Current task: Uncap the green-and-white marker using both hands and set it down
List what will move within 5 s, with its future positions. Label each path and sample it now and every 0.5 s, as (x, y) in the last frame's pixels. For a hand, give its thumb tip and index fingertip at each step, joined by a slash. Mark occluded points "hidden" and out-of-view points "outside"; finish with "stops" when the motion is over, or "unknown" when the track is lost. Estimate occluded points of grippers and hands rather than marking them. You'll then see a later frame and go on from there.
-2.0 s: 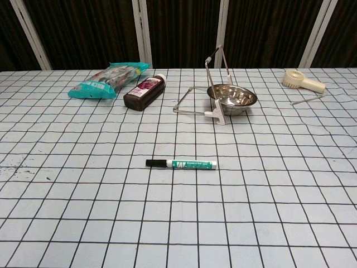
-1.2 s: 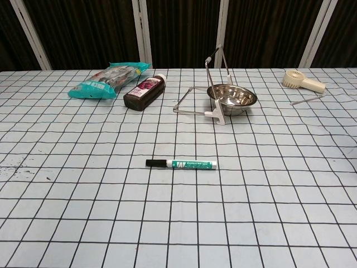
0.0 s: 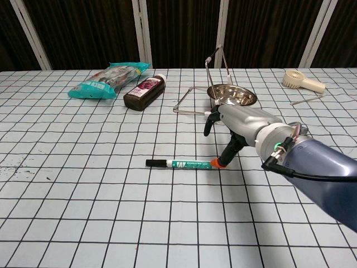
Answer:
green-and-white marker: (186, 165) (186, 165) (186, 165) (186, 165) (186, 166) (188, 160) (194, 144) (191, 111) (168, 92) (153, 87) (151, 86)
black marker cap: (156, 163) (156, 163) (156, 163) (156, 166) (156, 166) (157, 161) (160, 143) (148, 110) (124, 93) (108, 88) (105, 87)
right robot hand: (211, 162)/(206, 135) (210, 173)/(206, 150) (200, 165)/(200, 154) (200, 170)/(199, 158) (199, 171)/(200, 160) (201, 166)/(202, 155) (208, 150)/(209, 140) (207, 118)/(208, 105) (186, 98)/(189, 85) (171, 94)/(173, 80) (169, 92)/(172, 78)
left robot hand: outside outside outside outside outside outside outside outside outside (9, 93)/(17, 57) (51, 99)/(59, 66)

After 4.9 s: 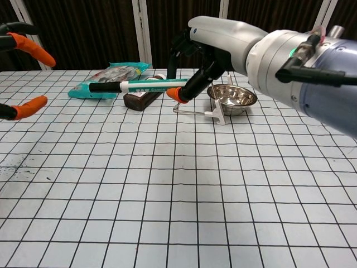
green-and-white marker: (151, 85) (152, 87) (160, 87) (162, 84) (168, 89) (168, 89) (170, 91) (172, 90) (176, 88) (186, 89) (204, 103)
black marker cap: (105, 87) (107, 88) (115, 89) (117, 86) (124, 90) (124, 90) (126, 92) (127, 92) (122, 91) (107, 94) (66, 114)
right robot hand: (168, 92)/(171, 78) (170, 93)/(173, 79) (177, 94)/(180, 80) (180, 91)/(183, 77) (186, 95)/(189, 82) (185, 95)/(189, 82) (186, 98)/(190, 84) (189, 96)/(193, 83) (193, 95)/(196, 81) (204, 96)/(207, 83) (218, 110)/(221, 98)
left robot hand: (45, 99)/(54, 65) (75, 98)/(82, 69) (105, 97)/(110, 71) (124, 100)/(127, 78) (119, 97)/(122, 78) (123, 100)/(124, 83) (122, 99)/(123, 85) (123, 98)/(123, 86) (119, 96)/(119, 84) (103, 100)/(102, 88) (61, 120)/(61, 108)

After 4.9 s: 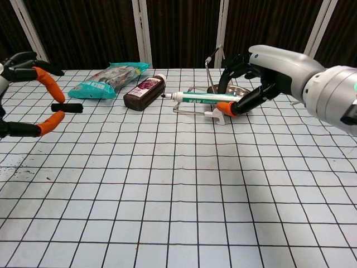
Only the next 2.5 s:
green-and-white marker: (204, 98) (205, 119) (207, 128) (216, 145) (222, 156) (224, 160)
black marker cap: (67, 108) (64, 140) (80, 162) stops
right robot hand: (218, 106)/(221, 93) (220, 127)/(223, 115) (221, 135)/(224, 124) (228, 151)/(231, 141) (236, 162)/(235, 149) (266, 147)/(260, 125)
left robot hand: (62, 113)/(62, 101) (59, 145)/(60, 135) (71, 159)/(75, 141) outside outside outside

